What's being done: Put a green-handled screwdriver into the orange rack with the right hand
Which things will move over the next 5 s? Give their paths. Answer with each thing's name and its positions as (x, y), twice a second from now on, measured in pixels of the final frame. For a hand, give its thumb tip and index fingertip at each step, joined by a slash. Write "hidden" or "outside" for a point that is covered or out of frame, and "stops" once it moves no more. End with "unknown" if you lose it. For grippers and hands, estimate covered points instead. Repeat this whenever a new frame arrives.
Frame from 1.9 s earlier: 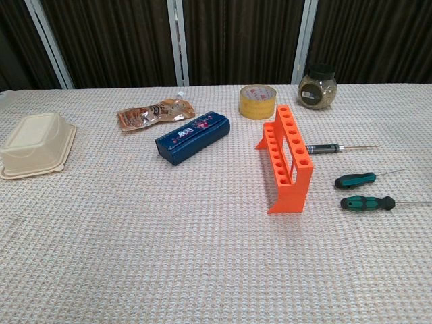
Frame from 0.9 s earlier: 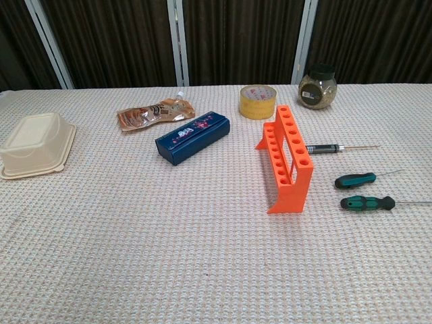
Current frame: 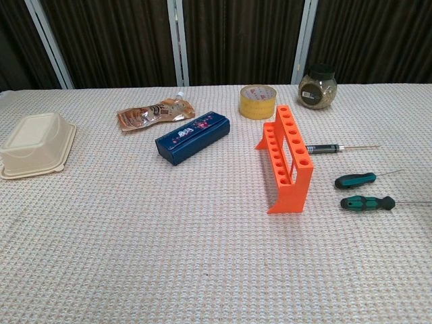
large green-and-black screwdriver: (379, 203) (379, 203) (379, 203) (378, 203) (383, 209) (385, 211) (385, 211) (385, 211) (385, 214) (383, 201) (393, 162)
small green-and-black screwdriver: (363, 179) (363, 179) (363, 179) (363, 179) (359, 179) (354, 177) stops
right robot hand: outside (430, 186)/(398, 155) (400, 207)/(369, 183) (386, 218)/(357, 196) (391, 226)/(363, 206) (389, 229)/(361, 209) (389, 231)/(362, 206) (386, 230)/(363, 208) (386, 232)/(366, 211) (382, 219)/(368, 198) (394, 178)/(386, 153)

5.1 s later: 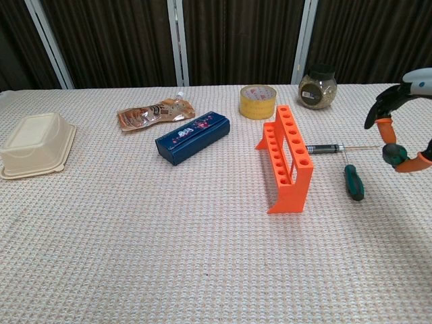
large green-and-black screwdriver: (396, 153) (389, 127) (383, 66) (352, 54) (326, 66) (313, 72) (316, 73) (319, 76) (315, 90) (310, 106) (307, 120)
right robot hand: (397, 168)/(391, 142) (393, 121)/(382, 88) (396, 46)/(383, 24) (369, 24)/(354, 11) (335, 42)/(330, 30) (318, 51)/(317, 40) (321, 52)/(319, 40) (324, 56)/(322, 44) (320, 71)/(318, 60) (315, 86)/(312, 76) (314, 99)/(309, 88)

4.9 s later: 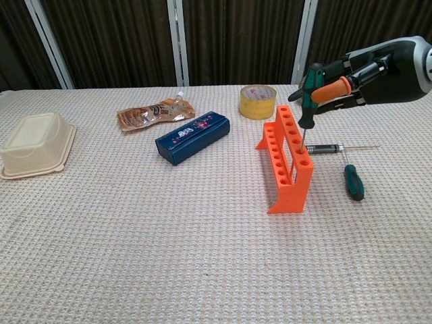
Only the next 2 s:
large green-and-black screwdriver: (308, 116) (304, 138) (294, 147) (287, 143) (286, 142)
right robot hand: (314, 97)/(309, 86) (317, 107)/(306, 94) (319, 111)/(302, 99) (339, 80)/(313, 62) (386, 63)/(358, 30)

